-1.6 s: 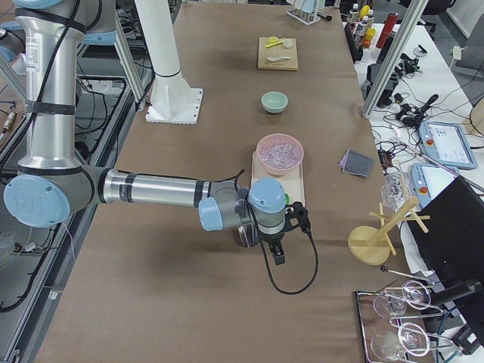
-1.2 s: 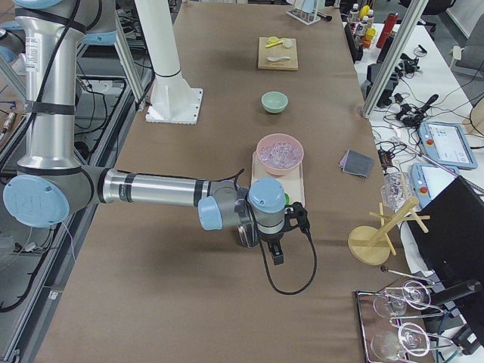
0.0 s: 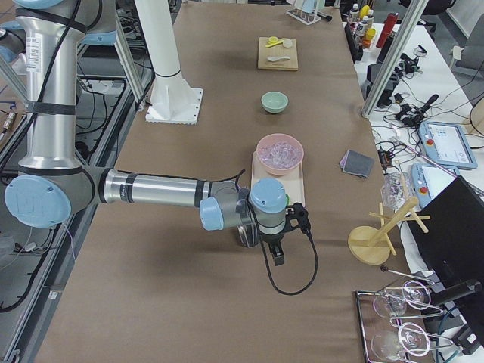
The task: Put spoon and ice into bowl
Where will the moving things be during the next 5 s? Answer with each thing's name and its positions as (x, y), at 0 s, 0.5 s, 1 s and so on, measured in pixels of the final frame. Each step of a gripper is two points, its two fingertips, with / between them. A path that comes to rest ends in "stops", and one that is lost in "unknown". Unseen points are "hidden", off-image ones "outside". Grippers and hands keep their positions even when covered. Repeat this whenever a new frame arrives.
robot's left gripper: outside/(270, 6) outside/(271, 6) outside/(271, 6) outside/(271, 6) outside/(271, 6) outside/(273, 6) (278, 5)/(276, 11) (279, 22)/(280, 28) (277, 40)/(279, 46) (278, 52)/(280, 58) (278, 56)/(279, 61)
robot's right gripper: (269, 234)/(277, 260) (269, 234)/(277, 259) (269, 233)/(278, 257) (269, 233)/(278, 258) (268, 236)/(276, 260) (271, 233)/(279, 258) (272, 227)/(281, 252) (280, 209)/(287, 233) (287, 184)/(292, 207) (287, 178)/(292, 200) (287, 177)/(292, 198)

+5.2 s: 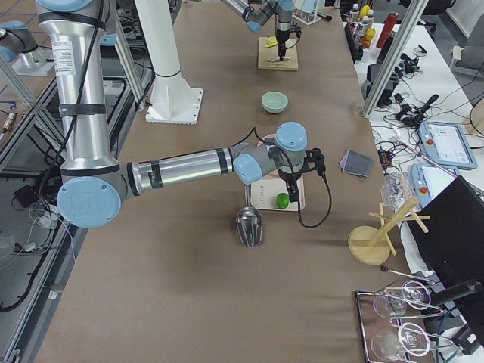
white spoon: (278, 58) (279, 59) (281, 60) (277, 74) (272, 89) (276, 91) (279, 93) (281, 95) stops
robot's left gripper: (278, 56)/(279, 61) (278, 59)/(279, 60) (283, 60)/(283, 61) (275, 80)/(275, 81) (275, 90)/(275, 91) (280, 93)/(280, 95) (283, 91)/(283, 94) (285, 85)/(286, 91) stops
robot's right gripper: (287, 177)/(292, 198) (287, 176)/(292, 198) (291, 168)/(296, 189) (287, 157)/(293, 177) (285, 147)/(290, 165) (283, 143)/(288, 162) (280, 143)/(285, 161) (275, 145)/(279, 160) (274, 152)/(276, 163) (273, 155)/(274, 164) (273, 156)/(274, 165)

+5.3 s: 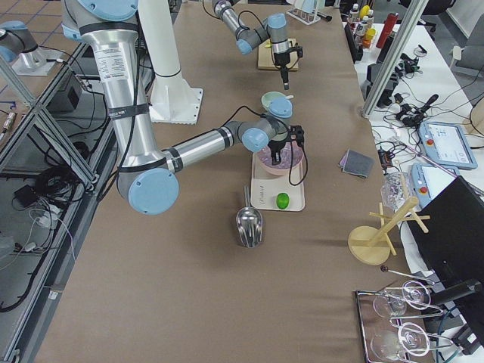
clear ice cube: (275, 161) (275, 161) (276, 146) (277, 129) (278, 111) (276, 107) (273, 104) stops
robot's left gripper: (285, 84)/(286, 90) (285, 84)/(286, 90) (285, 84)/(285, 90) (283, 74)/(283, 78) (285, 59)/(285, 63) (285, 55)/(285, 59) (285, 56)/(284, 60) (286, 52)/(285, 57) (284, 34)/(282, 40) (278, 15)/(275, 21) (273, 12)/(271, 18)
robot's right gripper: (273, 157)/(274, 165) (273, 158)/(274, 164) (275, 153)/(275, 157) (282, 131)/(282, 135) (279, 108)/(280, 112) (274, 93)/(273, 96) (271, 87)/(270, 95) (281, 99)/(281, 114) (294, 140)/(298, 156) (292, 187)/(300, 207) (283, 227)/(292, 250)

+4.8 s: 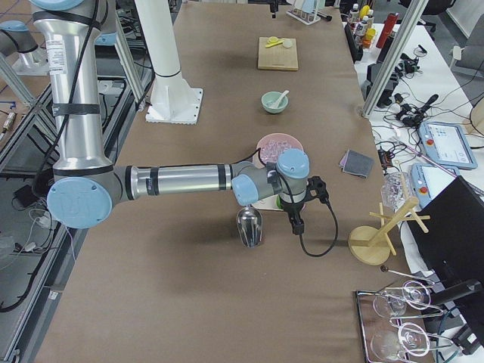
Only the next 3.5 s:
robot's right gripper: (287, 210)/(296, 232) (281, 234)/(290, 258) (281, 237)/(289, 262) stops

